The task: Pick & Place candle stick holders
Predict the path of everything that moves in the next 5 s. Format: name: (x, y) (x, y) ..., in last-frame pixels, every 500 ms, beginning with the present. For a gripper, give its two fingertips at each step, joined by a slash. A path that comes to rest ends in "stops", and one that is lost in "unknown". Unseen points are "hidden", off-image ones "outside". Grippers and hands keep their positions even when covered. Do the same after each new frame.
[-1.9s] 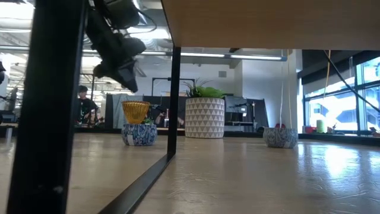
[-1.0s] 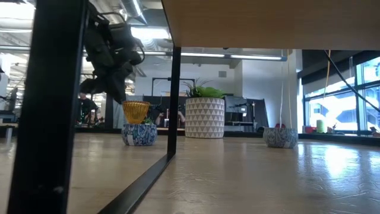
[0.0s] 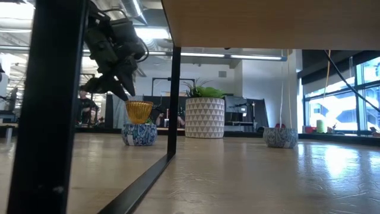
amber ribbed glass candle holder: (139, 121) (138, 121) (137, 121) (132, 119) (142, 64) (146, 14) (153, 1) hidden hidden hidden hidden
robot's left gripper: (127, 100)/(132, 95) (125, 105)/(130, 101) (127, 112)/(132, 109) (125, 111)/(126, 110) (138, 63)/(139, 62) (137, 4)/(138, 3) outside outside outside outside outside
robot's right gripper: (216, 36)/(224, 45) (216, 36)/(224, 45) (218, 37)/(226, 46) (219, 38)/(226, 46) (220, 38)/(228, 47) (230, 41)/(238, 50) (270, 16)/(274, 26) outside/(296, 1) outside outside outside

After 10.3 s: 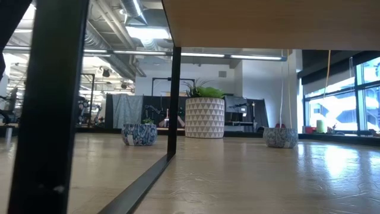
robot's left gripper: outside outside (203, 3)/(203, 3) (189, 25)/(189, 25) (182, 32)/(182, 32) (181, 28)/(181, 28) outside outside outside (136, 64)/(136, 64) (126, 107)/(125, 103)

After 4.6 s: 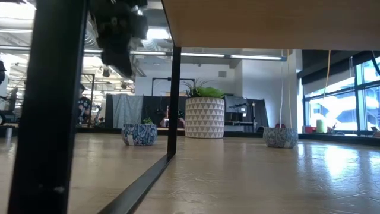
blue patterned ceramic holder: (140, 135) (140, 135) (140, 135) (140, 135) (140, 135) (140, 135) (136, 135) (133, 127) (131, 114) (151, 68) hidden
robot's left gripper: (129, 75)/(129, 74) (126, 111)/(125, 108) (144, 109)/(144, 105) (134, 128)/(134, 125) (136, 126)/(136, 124) (136, 126)/(136, 124) (127, 128)/(127, 126) (125, 127)/(124, 127) (120, 127)/(120, 127) (146, 73)/(146, 73) (179, 26)/(179, 25)

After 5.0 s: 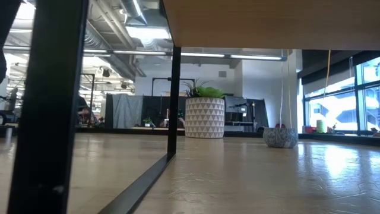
robot's left gripper: (183, 23)/(183, 23) outside outside outside outside outside outside outside outside outside outside

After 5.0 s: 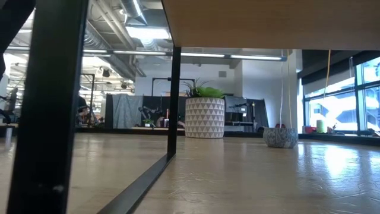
robot's left gripper: outside outside outside (248, 3)/outside outside (194, 28)/(196, 24) (185, 28)/(185, 25) stops
robot's right gripper: outside outside outside outside outside outside outside/(272, 9) outside/(271, 6) outside/(270, 9) outside/(272, 8) outside

